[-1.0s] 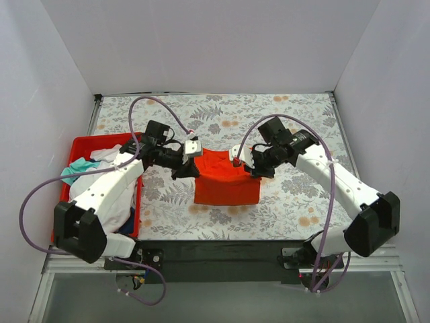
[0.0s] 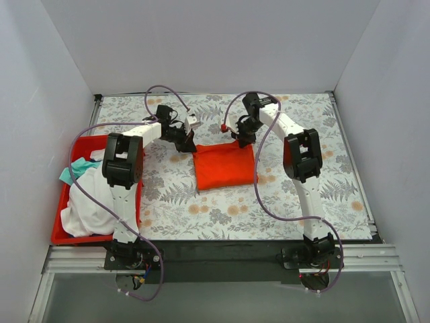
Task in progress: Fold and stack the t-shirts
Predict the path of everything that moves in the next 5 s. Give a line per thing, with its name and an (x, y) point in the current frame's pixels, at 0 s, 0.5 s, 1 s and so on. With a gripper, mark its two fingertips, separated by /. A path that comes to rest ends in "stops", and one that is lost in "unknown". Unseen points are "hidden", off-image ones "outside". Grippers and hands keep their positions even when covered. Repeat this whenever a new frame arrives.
orange-red t-shirt: (224, 166) (224, 162) (225, 160) (225, 159) (225, 159) (225, 159) (220, 154) (207, 139) (177, 124) (154, 118) (149, 112)
robot's left gripper: (196, 150)/(197, 151) (198, 141)/(199, 142) (199, 133)/(201, 135) (190, 134)/(200, 134) (211, 171)/(219, 166) (197, 162)/(206, 158) (213, 156)/(232, 164) (206, 149)/(224, 156) (150, 122)/(167, 127) (129, 122)/(146, 127) (133, 121)/(150, 122)
robot's right gripper: (240, 148)/(240, 148) (244, 144)/(244, 144) (246, 144)/(246, 143) (248, 134)/(257, 123) (232, 172)/(240, 172) (241, 161)/(249, 163) (260, 144)/(275, 142) (270, 148)/(285, 147) (276, 146)/(292, 147) stops

